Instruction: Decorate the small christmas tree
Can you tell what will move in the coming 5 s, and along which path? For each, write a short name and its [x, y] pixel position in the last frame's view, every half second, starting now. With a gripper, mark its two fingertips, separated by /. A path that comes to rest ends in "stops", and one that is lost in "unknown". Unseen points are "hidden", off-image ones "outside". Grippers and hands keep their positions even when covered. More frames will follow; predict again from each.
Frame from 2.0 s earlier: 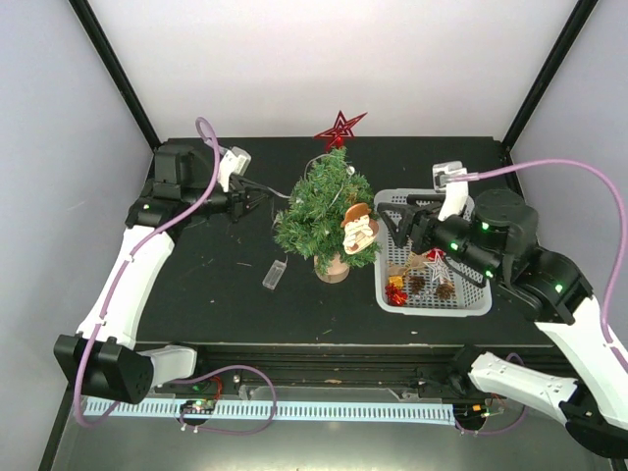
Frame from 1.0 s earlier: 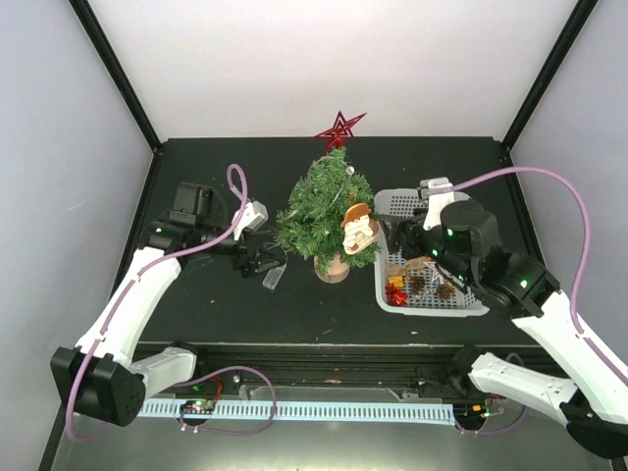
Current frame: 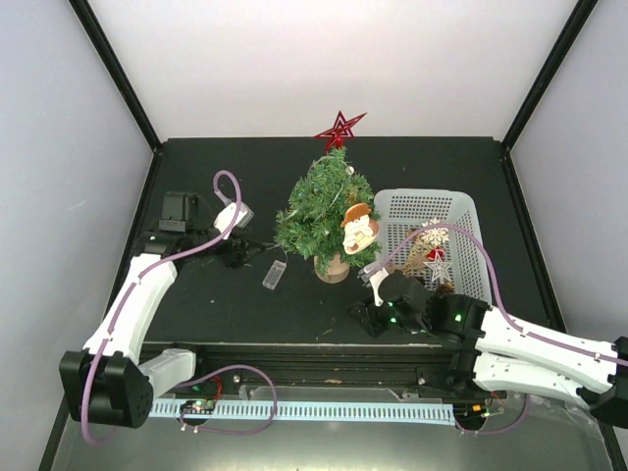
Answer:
small Christmas tree with red star: [328, 210] [328, 210] [328, 210] [328, 210] [328, 210] [328, 210] [328, 210] [330, 212] [328, 210] [321, 200] [309, 183]
white plastic basket: [432, 253] [442, 245] [452, 237] [458, 233] stops
tan burlap bow: [409, 264] [421, 258] [432, 252] [439, 251] [444, 250] [444, 250] [444, 250] [444, 250] [444, 250] [444, 250] hidden
gold glitter lettering ornament: [415, 249] [423, 243] [431, 237] [435, 235] stops
robot's left gripper: [249, 232]/[263, 247] [241, 232]/[252, 241] [241, 231]/[252, 240] [241, 229]/[251, 238] [243, 234]/[251, 241] [239, 234]/[246, 240] [238, 235]/[245, 241] [237, 236]/[244, 242] [236, 236]/[244, 242] [233, 234]/[241, 241] [225, 238]/[234, 243]
robot's right gripper: [348, 310]/[356, 306] [350, 310]/[354, 308] [389, 293]/[392, 293] [390, 272]/[390, 272] [364, 257]/[364, 257] [340, 249]/[340, 249] [338, 259]/[338, 259] [340, 270]/[340, 270] [342, 284]/[342, 284] [326, 278]/[326, 278] [303, 248]/[303, 248]

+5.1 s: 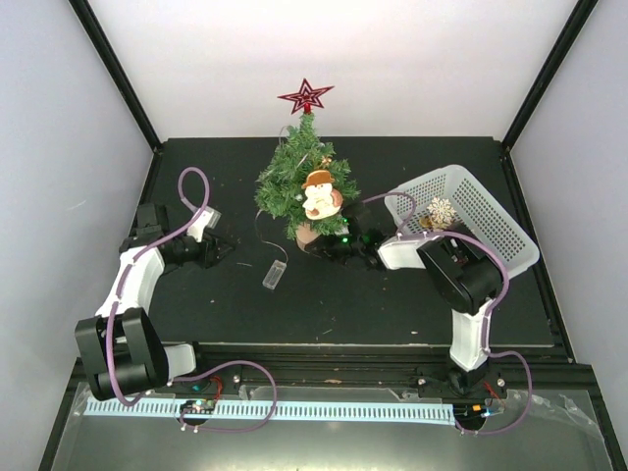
robot's left gripper: [225, 243]/[234, 247] [229, 249]/[237, 253] [231, 243]/[237, 247] [248, 258]/[251, 260] [263, 263]/[277, 278] [264, 267]/[281, 284] [267, 271]/[277, 281] [266, 270]/[274, 278] [263, 265]/[271, 274] stops
robot's right gripper: [306, 249]/[306, 249] [313, 266]/[326, 269] [323, 296]/[343, 290] [331, 287]/[352, 281] [335, 283]/[356, 277] [340, 277]/[361, 272] [345, 276]/[367, 271] [348, 272]/[370, 268] [361, 241]/[380, 243] [342, 217]/[358, 220] [333, 213]/[340, 215]

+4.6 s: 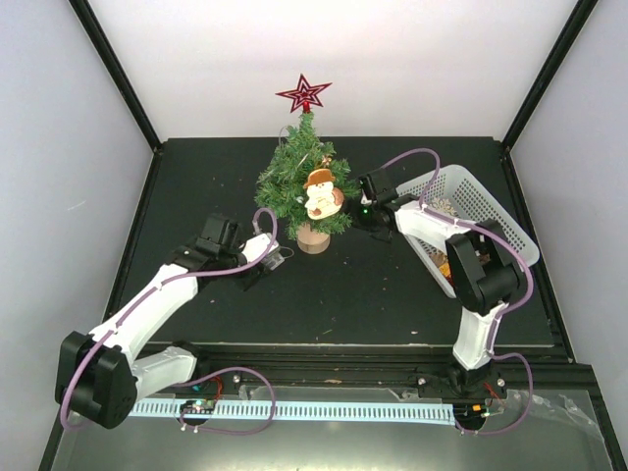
small Christmas tree with red star: [306, 180] [306, 180] [306, 180] [298, 190] [283, 200] [283, 200] [283, 199] [283, 199] [281, 201] [279, 202] [274, 204]
clear string-light battery box: [270, 264] [272, 264] [273, 263] [267, 253] [258, 258] [236, 243] [211, 222] [217, 219] [225, 239] [240, 258] [257, 265]
robot's left gripper: [262, 262]/[269, 272] [264, 265]/[271, 276] [265, 263]/[271, 274] [259, 254]/[267, 266] [251, 258]/[258, 270] [226, 250]/[234, 262] [193, 224]/[204, 234] [204, 218]/[215, 230] [214, 239]/[223, 252] [227, 257]/[235, 270] [249, 265]/[256, 279]
robot's right gripper: [342, 216]/[356, 220] [329, 211]/[336, 213] [326, 220]/[331, 222] [324, 236]/[328, 237] [310, 253]/[313, 253] [311, 252]/[313, 253] [311, 252]/[313, 253] [311, 252]/[313, 253] [311, 251]/[312, 252] stops

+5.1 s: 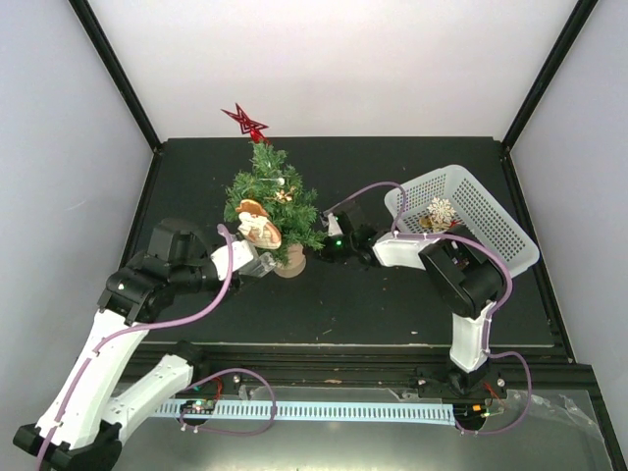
small Christmas tree with red star: [273, 204] [272, 204] [272, 205] [272, 205] [272, 205] [272, 205] [272, 205] [274, 203] [280, 198] [282, 196] [284, 194]
white plastic basket: [461, 232] [461, 232] [461, 232] [461, 232] [461, 232] [461, 232] [461, 232] [461, 232] [461, 232] [457, 237] [449, 243]
clear string-light battery box: [262, 266] [272, 271] [281, 276] [287, 278] [290, 278] [290, 284] [287, 288] [281, 281] [282, 279] [286, 274] [288, 271]
small gold gift box ornament: hidden hidden hidden hidden hidden hidden [446, 270] [446, 270] [446, 270] [437, 275] [422, 279]
robot's left gripper: [252, 264]/[259, 278] [264, 261]/[271, 277] [260, 252]/[270, 278] [224, 224]/[244, 250] [181, 195]/[210, 213] [149, 201]/[170, 202] [220, 238]/[231, 237] [258, 270]/[265, 268] [271, 266]/[278, 264] [266, 259]/[276, 257] [223, 230]/[237, 228]
robot's right gripper: [304, 252]/[305, 253] [302, 254]/[303, 255] [303, 254]/[307, 255] [309, 260]/[322, 262] [304, 260]/[318, 263] [322, 250]/[331, 252] [360, 219]/[369, 222] [373, 215]/[382, 217] [418, 203]/[427, 207] [434, 252]/[441, 256] [408, 268]/[414, 272]

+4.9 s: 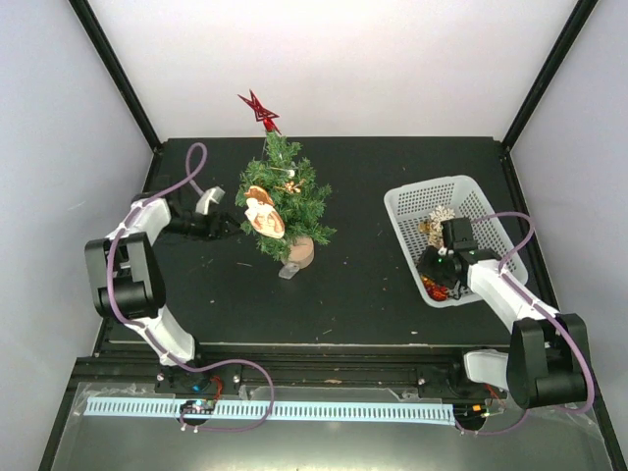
white plastic basket: [454, 240] [435, 249] [429, 252] stops
tan burlap bow: hidden [404, 264] [405, 264] [405, 263] [407, 265] [410, 263] [412, 262] [413, 262] [421, 256] [421, 220] [415, 213]
small gold gift box ornament: [429, 279] [403, 279] [394, 279] [394, 279] [395, 281] [394, 279] [394, 279] [394, 279] [401, 273] [418, 253] [417, 248]
gold glitter lettering ornament: [435, 240] hidden hidden [411, 252] [406, 253] stops
robot's left gripper: [231, 234]/[244, 231] [216, 221]/[233, 222] [215, 220]/[233, 222] [217, 220]/[235, 221] [217, 220]/[235, 221] [218, 221]/[236, 221] stops
robot's right gripper: [419, 267]/[425, 271] [385, 253]/[396, 259] [409, 247]/[427, 255] [408, 259]/[424, 267] [413, 258]/[417, 260] [420, 252]/[420, 252] [419, 247]/[430, 252] [421, 252]/[425, 254] [428, 241]/[428, 241] [431, 207]/[431, 207] [426, 185]/[426, 185]

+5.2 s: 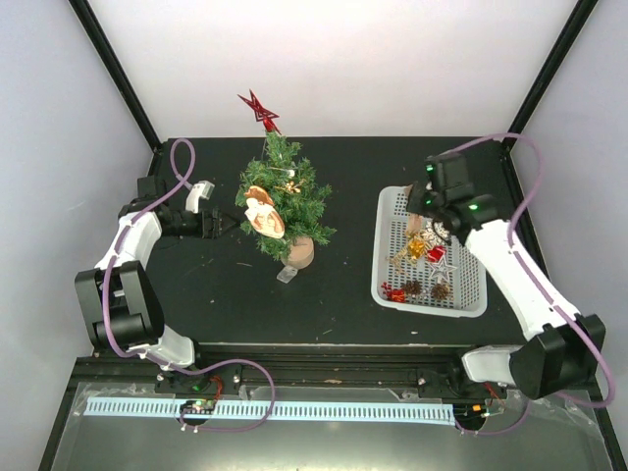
tan burlap bow: [412, 211] hidden hidden hidden [439, 203] [420, 203] [410, 203] [402, 199] [372, 191] [352, 190] [332, 190]
small gold gift box ornament: [416, 247] [408, 260] hidden hidden hidden hidden [390, 257] [427, 298] stops
robot's left gripper: [223, 223]/[239, 223] [226, 223]/[242, 224] [227, 224]/[243, 224] [227, 223]/[243, 224] [228, 223]/[244, 224] [230, 218]/[245, 224] [226, 210]/[242, 223] stops
robot's right gripper: [419, 196]/[419, 196] [424, 204]/[424, 204] [420, 204]/[420, 204] [422, 206]/[422, 206] [456, 197]/[456, 197] [443, 183]/[443, 183] [410, 192]/[410, 192] [425, 192]/[425, 192] [367, 161]/[367, 161] [346, 184]/[346, 184] [332, 182]/[332, 182]

